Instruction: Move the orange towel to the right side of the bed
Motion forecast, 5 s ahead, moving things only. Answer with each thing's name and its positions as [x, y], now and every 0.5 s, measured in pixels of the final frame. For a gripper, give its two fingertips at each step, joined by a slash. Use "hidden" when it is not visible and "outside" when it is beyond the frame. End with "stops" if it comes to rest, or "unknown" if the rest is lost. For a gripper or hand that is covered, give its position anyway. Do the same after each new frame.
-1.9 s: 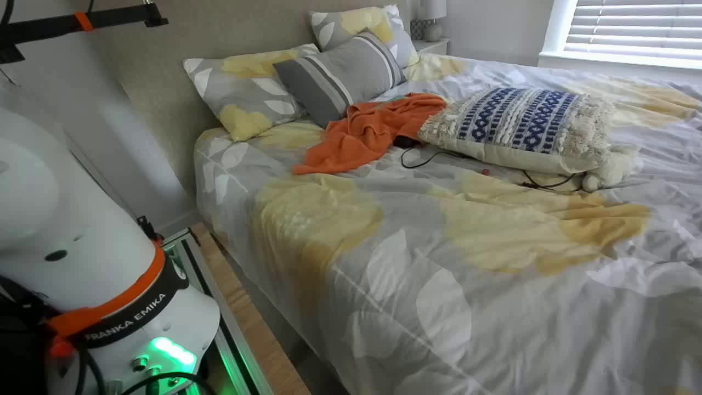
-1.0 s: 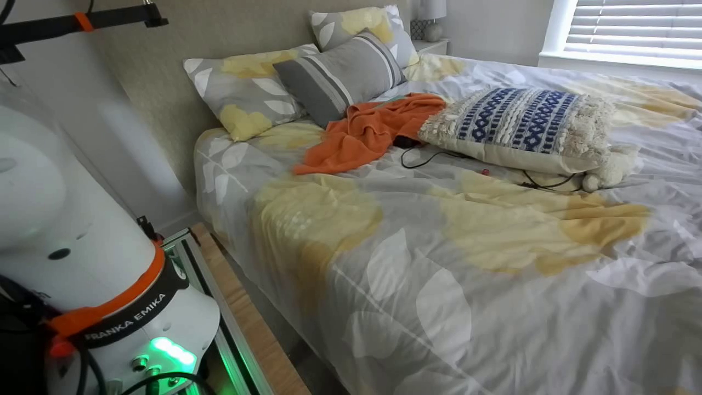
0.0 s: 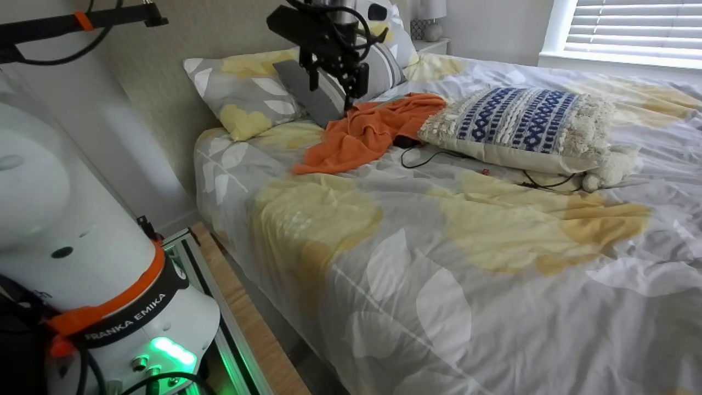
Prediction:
gripper: [347, 109]/[315, 92] [350, 110]/[319, 93] [351, 114]/[319, 97] [373, 137]/[344, 122] [373, 133]/[347, 120] [368, 133]/[344, 120] [369, 133]/[345, 120] [369, 133]/[345, 120] [364, 142]/[341, 131] [363, 149]/[348, 144] [364, 143]/[362, 143]

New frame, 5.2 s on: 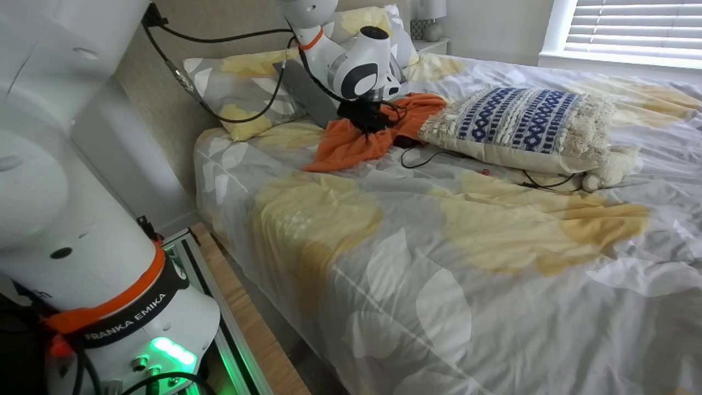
orange towel: [372, 129] [379, 119] [387, 97] [416, 83] [439, 81] [500, 103] [569, 147] [584, 180] [572, 200] [562, 216] [562, 216]
green book: hidden hidden hidden [388, 129] [396, 129] [412, 159] [432, 181] stops
gripper: [367, 137]/[365, 136] [370, 96]/[368, 96] [389, 43]/[387, 42] outside outside outside outside outside [513, 72]/[482, 49] [465, 110]/[436, 91] [469, 100]/[433, 89]

